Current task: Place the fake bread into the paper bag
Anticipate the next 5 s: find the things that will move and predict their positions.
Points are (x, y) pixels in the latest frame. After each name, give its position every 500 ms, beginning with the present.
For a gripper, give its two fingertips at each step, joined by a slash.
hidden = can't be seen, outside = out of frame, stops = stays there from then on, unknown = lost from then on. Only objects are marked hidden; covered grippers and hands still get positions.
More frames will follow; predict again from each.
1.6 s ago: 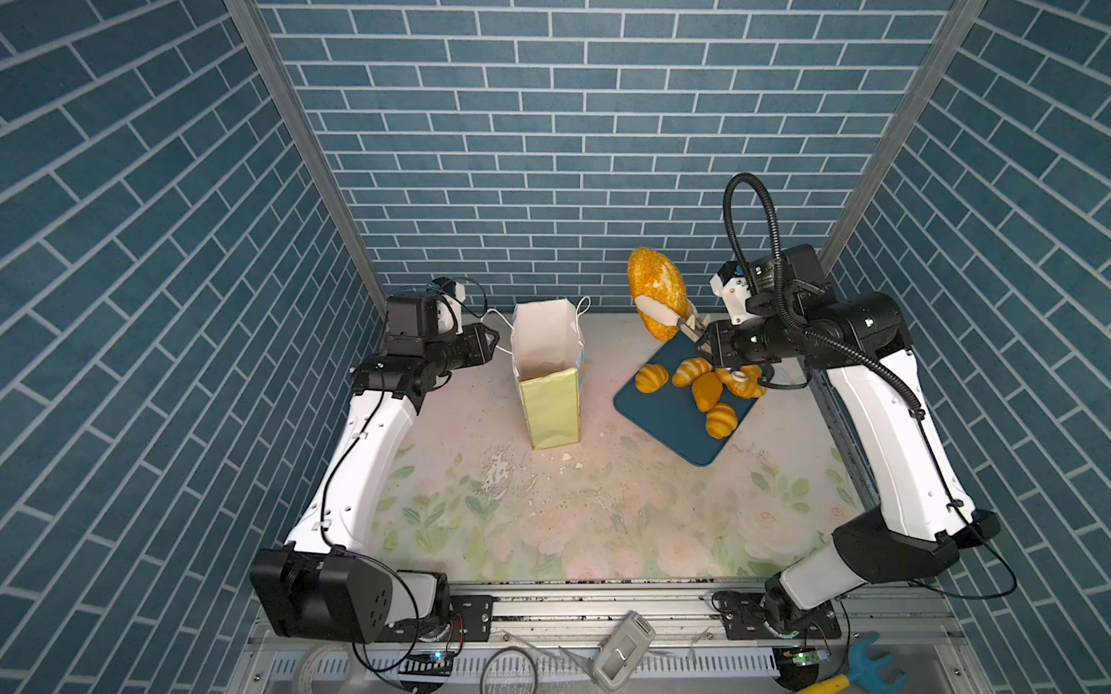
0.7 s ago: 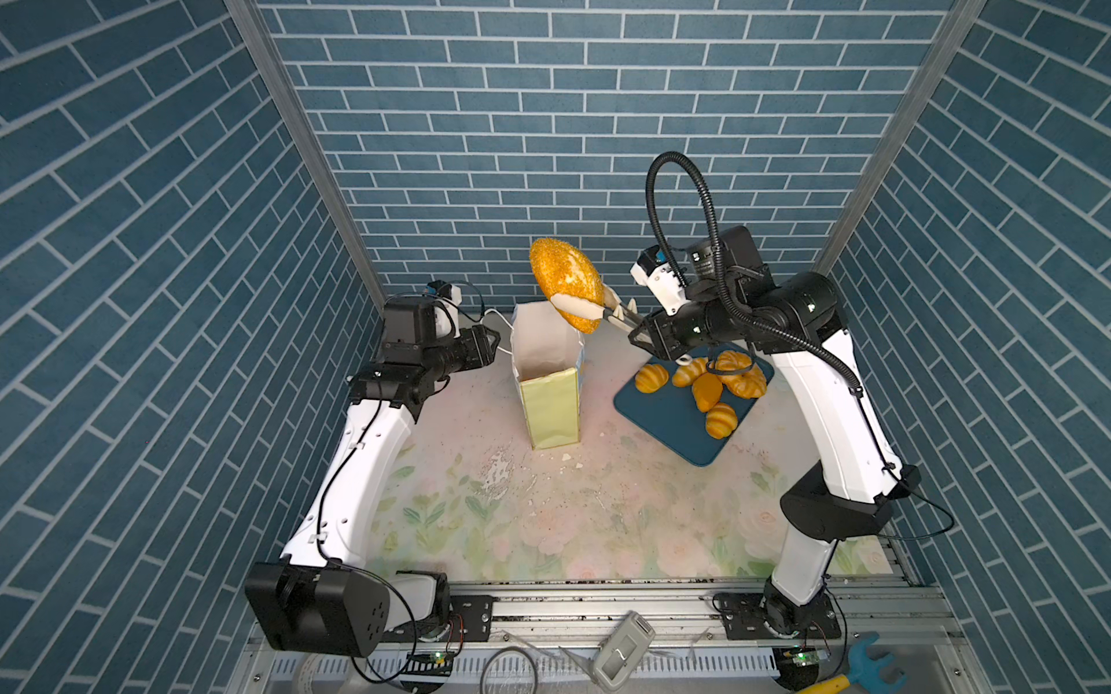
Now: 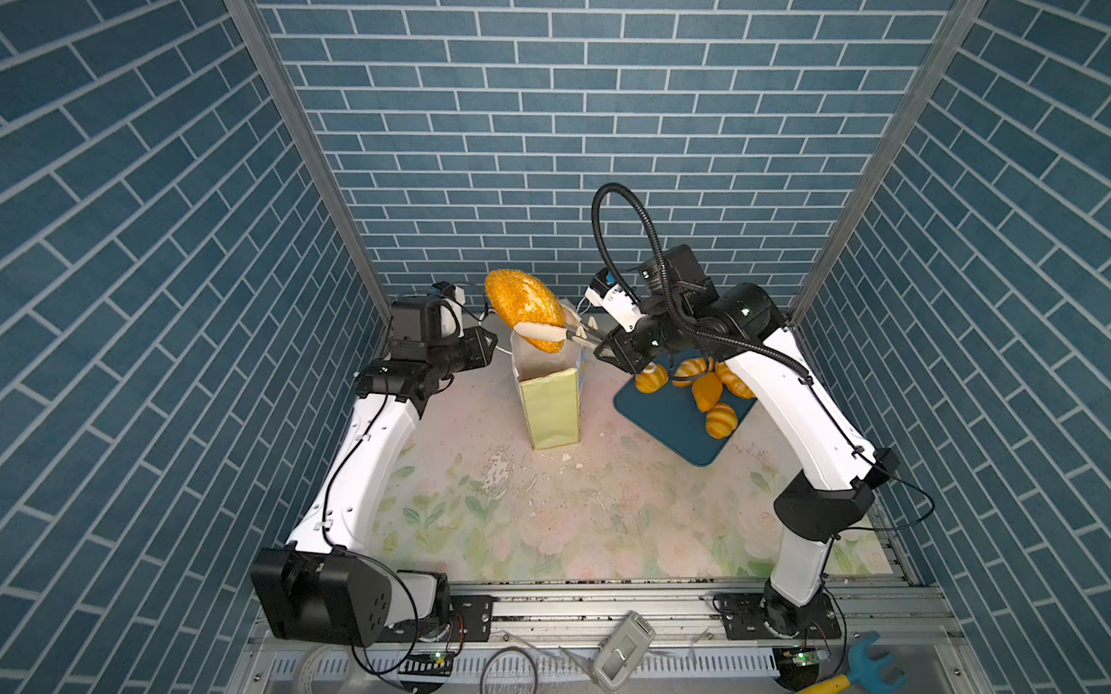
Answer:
large orange bread loaf: (526, 309) (537, 321) (546, 331) (553, 344) (559, 368) stops
robot's right gripper: (597, 354)/(608, 343) (594, 371)/(606, 361) (603, 375)/(618, 364) (602, 374)/(623, 359) (599, 342)/(621, 326) (651, 317)/(679, 303) (726, 380)/(755, 375) (716, 410)/(742, 407) (713, 416)/(736, 413) stops

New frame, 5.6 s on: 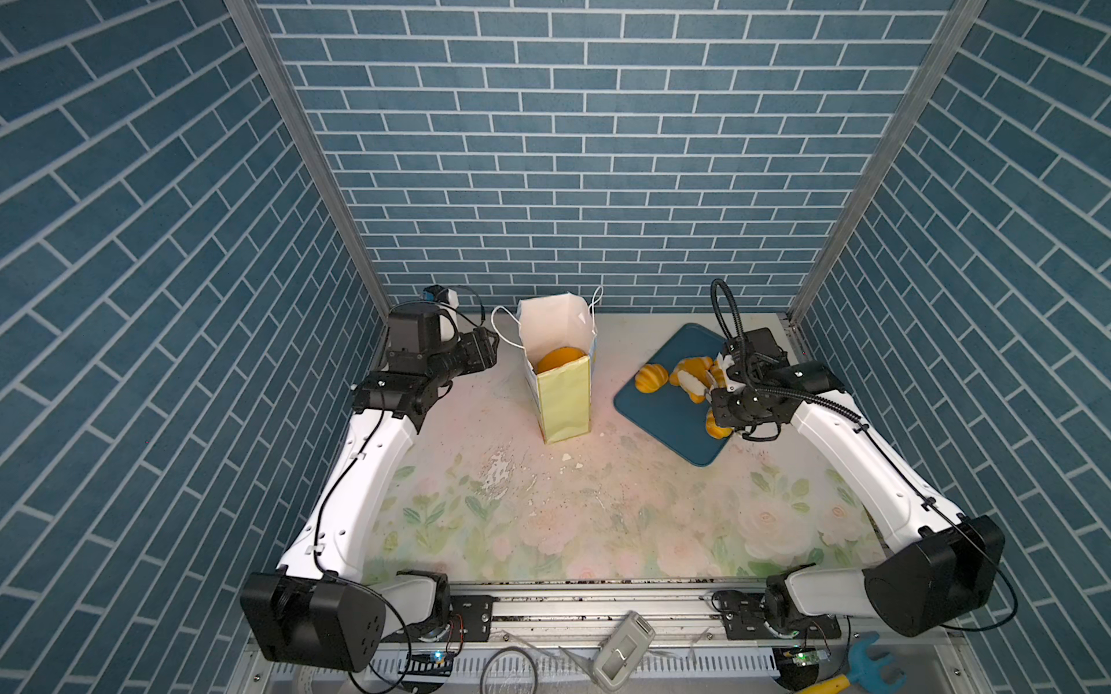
flat oval bread: (696, 380) (683, 325) (646, 291) (572, 293) (549, 306) (546, 333) (537, 364) stops
robot's right gripper: (716, 413)/(729, 413) (723, 380)/(736, 378) (690, 337)/(702, 331) (633, 342)/(643, 332) (602, 348)/(611, 338) (603, 359)/(615, 346) (602, 350)/(618, 333) (617, 331)/(636, 313) (718, 349)/(744, 341) (732, 419)/(758, 416) (728, 435)/(753, 435)

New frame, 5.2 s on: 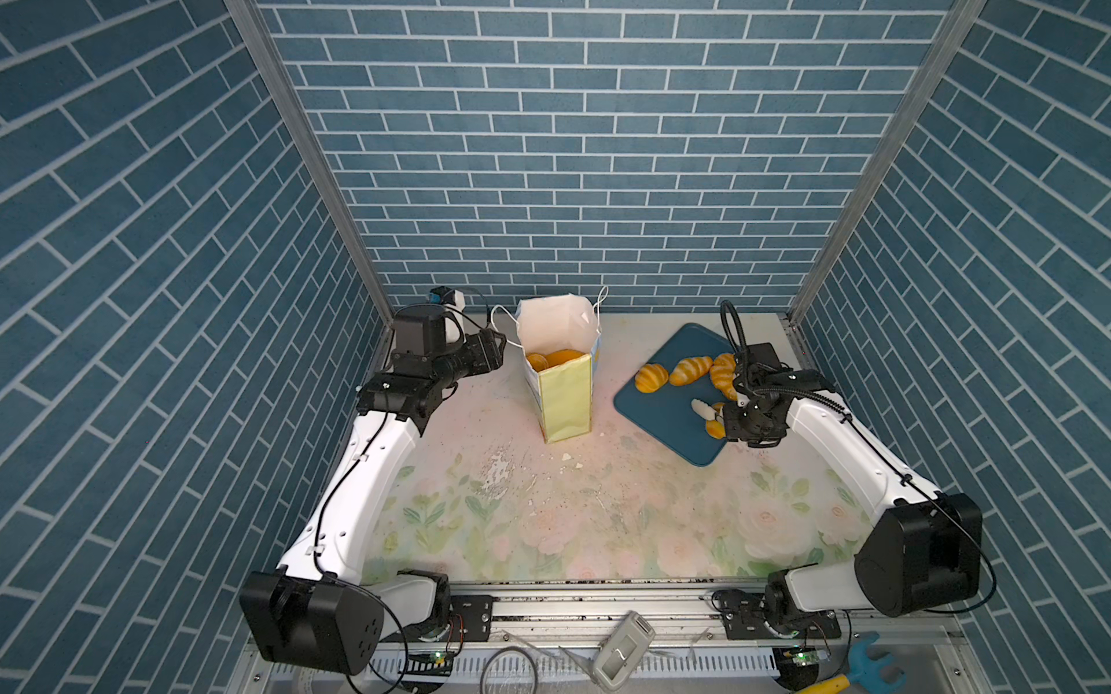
striped bread roll: (719, 420) (716, 420) (712, 416) (703, 397) (694, 345) (637, 274) (559, 302) (563, 343) hidden hidden hidden
robot's right gripper: (729, 433)/(753, 433) (726, 436)/(746, 436) (723, 437)/(739, 437) (724, 423)/(738, 423) (720, 383)/(732, 382) (679, 327)/(689, 322) (608, 337)/(617, 329) (603, 359)/(615, 347) (608, 346)/(623, 331) (701, 314)/(724, 303) (696, 368)/(717, 360)

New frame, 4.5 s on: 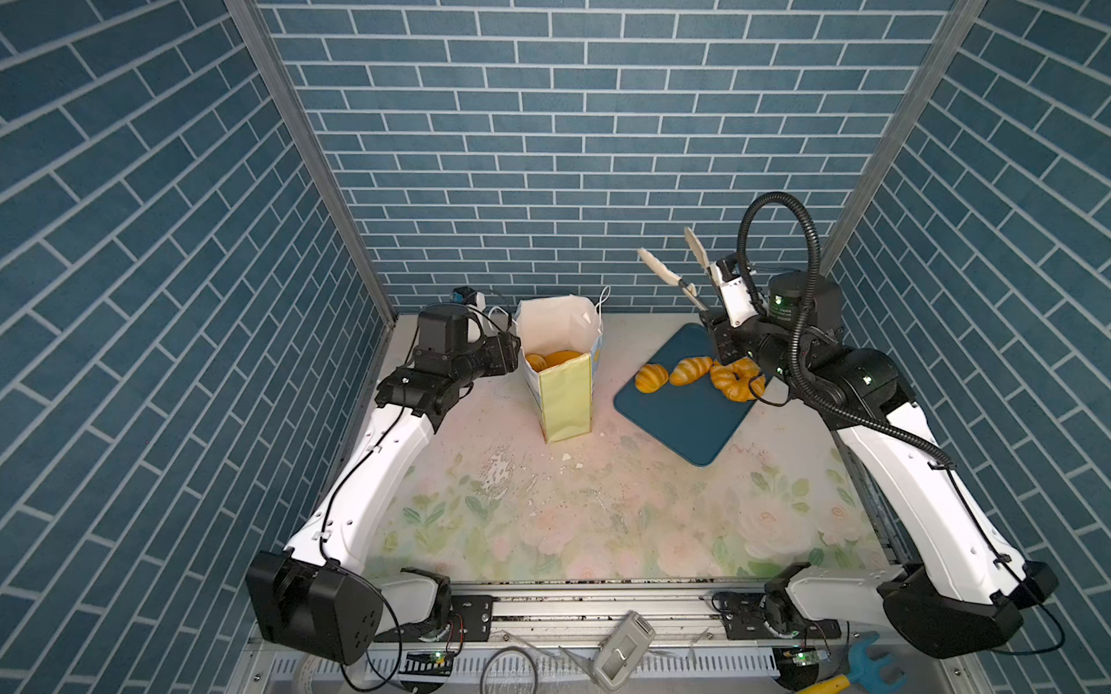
striped bread roll: (651, 376) (651, 376) (651, 378) (650, 381) (649, 383) (649, 382) (648, 383) (655, 394) stops
robot's right gripper: (701, 314)/(724, 303) (696, 368)/(717, 360) (676, 389)/(694, 381) (675, 401)/(691, 394) (685, 413)/(702, 405) (680, 404)/(697, 395) (678, 411)/(691, 403) (688, 420)/(699, 413) (692, 426)/(703, 420) stops

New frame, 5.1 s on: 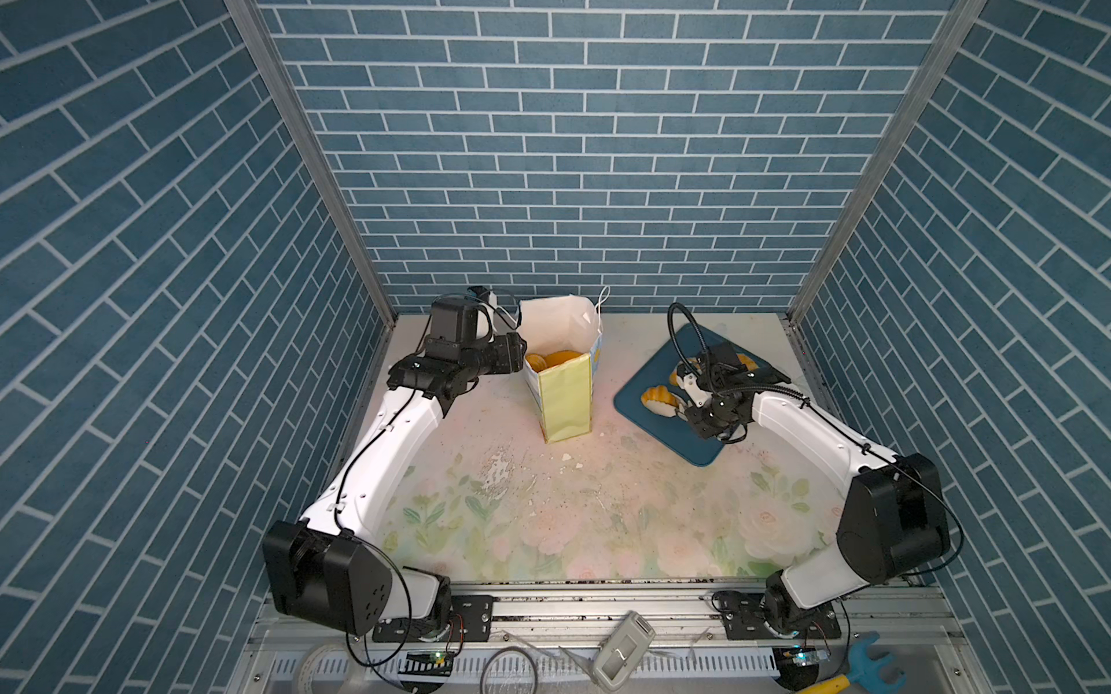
striped bread roll: (660, 399) (670, 374) (673, 341) (630, 326) (579, 323) (556, 337) (560, 340) (561, 342) (549, 349) stops
robot's right gripper: (694, 428)/(704, 422) (708, 414)/(719, 409) (716, 392)/(728, 387) (695, 349)/(706, 340) (637, 359)/(646, 347) (615, 371)/(623, 360) (616, 373)/(625, 362) (615, 373)/(628, 357) (623, 361)/(638, 343) (697, 337)/(718, 325) (739, 369)/(761, 365)

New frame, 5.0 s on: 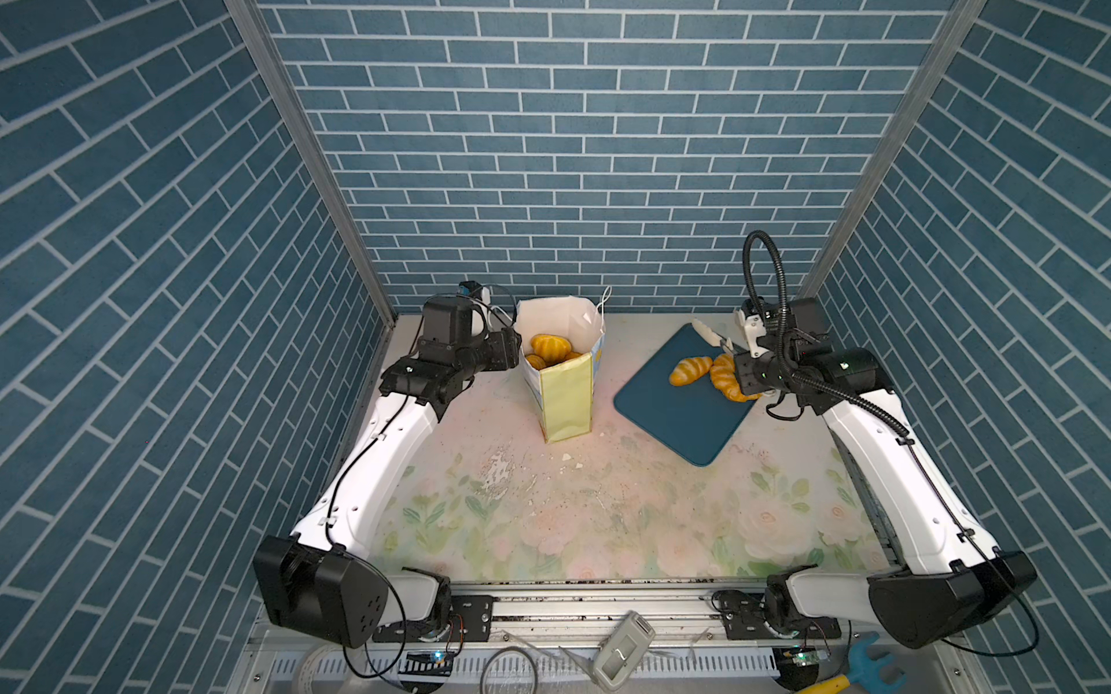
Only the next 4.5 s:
striped croissant: (691, 370) (691, 370) (691, 370) (691, 370) (670, 391) stops
robot's right gripper: (738, 367)/(760, 362) (728, 385)/(748, 383) (714, 392)/(733, 390) (699, 384)/(717, 383) (692, 414)/(706, 410) (698, 411)/(717, 408) (694, 402)/(714, 401) (682, 405)/(703, 405) stops

